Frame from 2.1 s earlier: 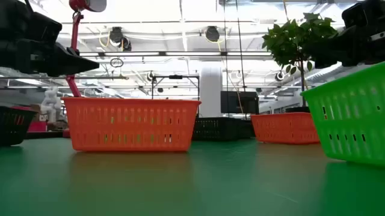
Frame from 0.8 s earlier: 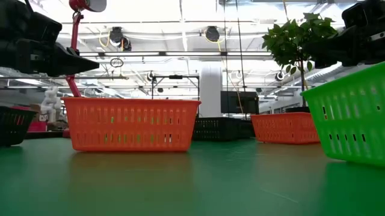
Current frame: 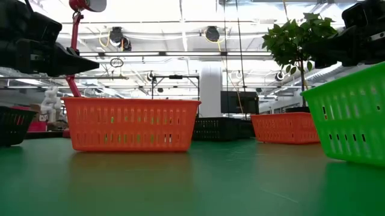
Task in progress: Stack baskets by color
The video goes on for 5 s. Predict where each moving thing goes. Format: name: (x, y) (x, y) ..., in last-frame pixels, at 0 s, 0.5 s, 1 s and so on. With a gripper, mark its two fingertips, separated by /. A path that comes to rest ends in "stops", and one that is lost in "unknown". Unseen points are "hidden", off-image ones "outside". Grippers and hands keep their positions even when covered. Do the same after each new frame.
robot's left gripper: (99, 65)/(97, 65) (99, 65)/(97, 65) (99, 65)/(97, 65) (99, 65)/(97, 65) (99, 65)/(97, 65) (99, 65)/(97, 65) (99, 64)/(97, 65) (99, 49)/(97, 48) (104, 12)/(104, 12) outside (139, 3)/(139, 3)
robot's right gripper: (303, 52)/(303, 52) (303, 52)/(303, 52) (303, 52)/(303, 52) (303, 47)/(303, 47) (301, 26)/(301, 26) outside outside outside (261, 26)/(261, 26) (262, 30)/(262, 30) (268, 56)/(268, 56)

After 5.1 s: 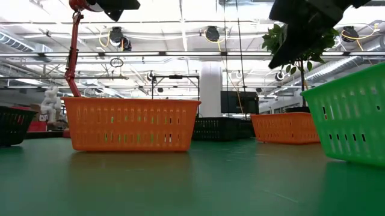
orange plastic basket: (131, 124) (131, 124) (131, 124) (131, 124) (128, 124) (140, 83) (149, 63) (152, 64) (150, 61) (146, 57) (146, 32)
robot's left gripper: (139, 4)/(139, 4) (140, 7)/(140, 6) (138, 4)/(138, 4) outside outside outside outside (162, 11)/outside (152, 24)/(148, 16) (148, 27)/(145, 19) (138, 12)/(137, 11)
robot's right gripper: (266, 61)/(266, 61) (222, 72)/(219, 76) (177, 60)/(174, 69) (168, 93)/(165, 98) (170, 99)/(169, 99) (170, 43)/(170, 43) (180, 30)/(180, 30) (180, 30)/(180, 31) (179, 30)/(179, 30) (175, 24)/(175, 24) outside

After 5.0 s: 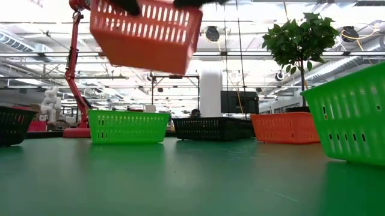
robot's left gripper: (138, 12)/(137, 11) outside outside outside outside outside outside outside outside outside outside
robot's right gripper: outside outside outside outside outside outside outside outside outside outside (235, 3)/(233, 8)

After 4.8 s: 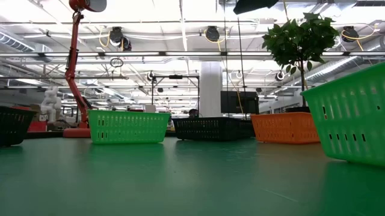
black plastic basket: (207, 129) (207, 129) (207, 129) (207, 129) (202, 121) (196, 103) (190, 80) (184, 56) (182, 46) (182, 44) (182, 42)
robot's left gripper: outside (131, 7)/(130, 3) (132, 7)/(132, 3) (129, 5)/outside (129, 5)/outside (129, 5)/outside outside outside (153, 16)/(142, 14) (148, 16)/(147, 16) (156, 17)/(145, 13)
robot's right gripper: (235, 2)/(233, 7) (229, 24)/(229, 26) (217, 91)/(219, 91) (213, 116)/(215, 114) (212, 111)/(213, 111) (212, 63)/(212, 63) (216, 39)/(216, 39) (224, 32)/(224, 32) (228, 28)/(227, 28) stops

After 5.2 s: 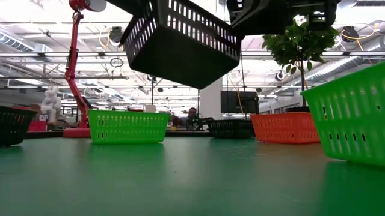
black plastic basket: (182, 41) (138, 44) (94, 46) (50, 55) (6, 63) (8, 79) (10, 95) (12, 110) (14, 119) stops
robot's left gripper: (153, 18)/(146, 17) (142, 21)/(142, 21) outside outside outside outside outside outside outside outside outside
robot's right gripper: (226, 26)/(226, 26) (223, 19)/(216, 20) outside outside outside outside outside outside outside outside outside/(237, 2)

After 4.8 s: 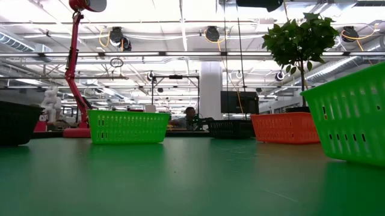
green plastic basket: (128, 127) (128, 127) (128, 127) (128, 127) (128, 127) (129, 127) (132, 127) (132, 127) (141, 117) (167, 85) (184, 64)
robot's left gripper: outside outside (146, 55)/(145, 58) (135, 98)/(135, 101) (127, 111)/(127, 114) (126, 113)/(126, 115) (126, 114)/(126, 115) (124, 118)/(123, 121) (123, 115)/(123, 115) (129, 88)/(128, 88) (147, 64)/(147, 65)
robot's right gripper: outside outside/(237, 3) (249, 11)/(244, 16) (249, 11)/(244, 16) (249, 10)/(244, 16) (249, 11)/(243, 16) (249, 10)/(243, 16) (249, 10)/(243, 15) (249, 10)/(243, 15) outside/(229, 5) (184, 16)/(185, 23)

